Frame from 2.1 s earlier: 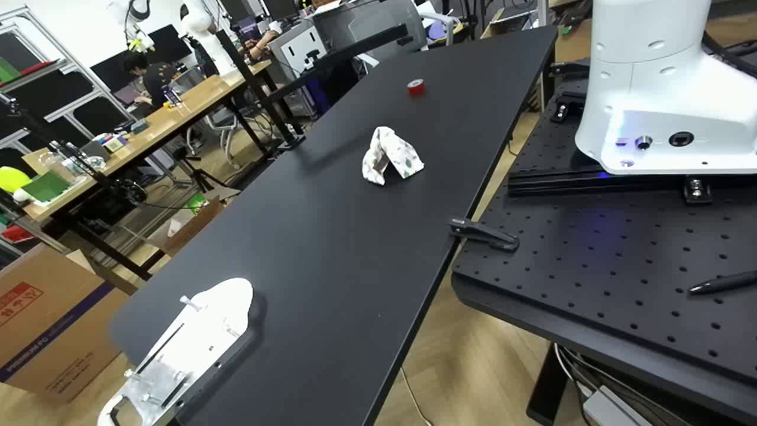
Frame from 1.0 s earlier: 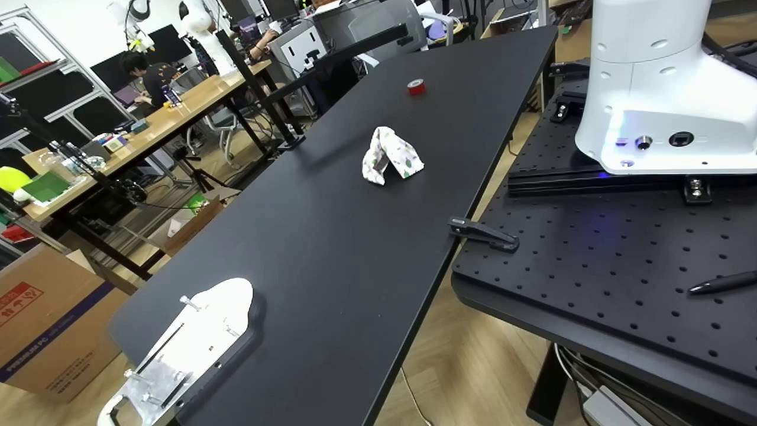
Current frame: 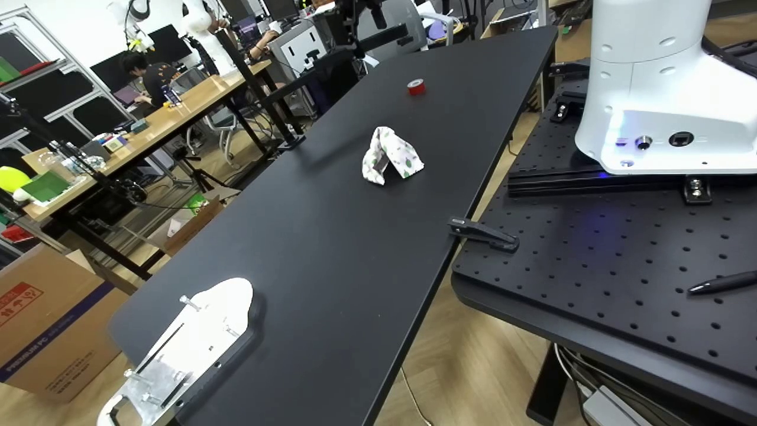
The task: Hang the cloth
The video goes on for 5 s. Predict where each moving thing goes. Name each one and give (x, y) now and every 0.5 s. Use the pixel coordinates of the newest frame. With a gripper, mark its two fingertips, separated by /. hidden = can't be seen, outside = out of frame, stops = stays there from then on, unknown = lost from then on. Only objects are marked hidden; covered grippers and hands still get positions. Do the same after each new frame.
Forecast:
white patterned cloth: (390, 155) (390, 155) (390, 155) (390, 155) (390, 155) (390, 155) (386, 146) (369, 112) (354, 69) (356, 20) (377, 15)
black robot gripper: (361, 58)/(382, 28) (367, 86)/(390, 56) (374, 114)/(397, 83) (378, 119)/(401, 88) (386, 141)/(408, 112) (394, 151)/(409, 131) (391, 134)/(397, 127) (368, 86)/(373, 80) (351, 51)/(356, 45) outside outside

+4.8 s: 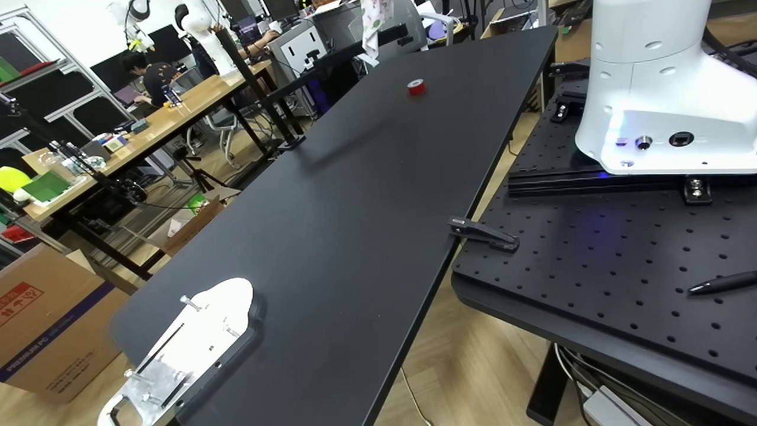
white patterned cloth: (374, 14) (382, 16) (384, 18) (393, 26) (405, 40) (409, 46) (405, 46) (398, 39) (395, 32) (396, 33) (397, 40)
black robot gripper: outside outside outside (390, 12)/(395, 7) (399, 27)/(404, 21) (395, 30)/(400, 24) (379, 19)/(384, 13) outside outside outside (384, 7)/(389, 2)

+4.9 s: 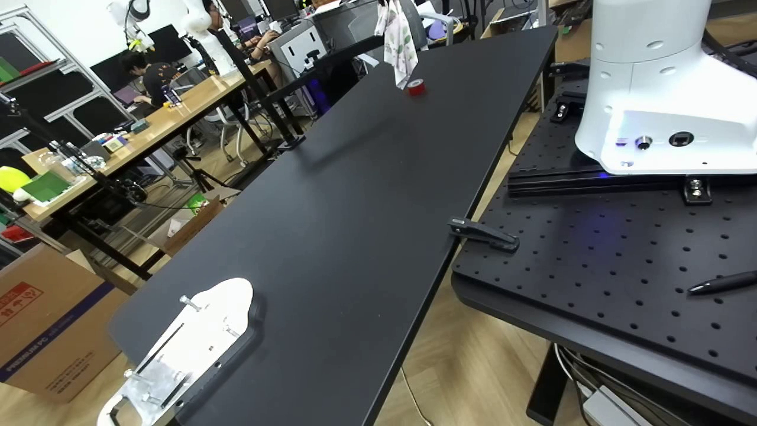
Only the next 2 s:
black robot gripper: (383, 6)/(388, 1) (388, 11)/(393, 5) (384, 16)/(394, 7) (372, 19)/(395, 5) outside

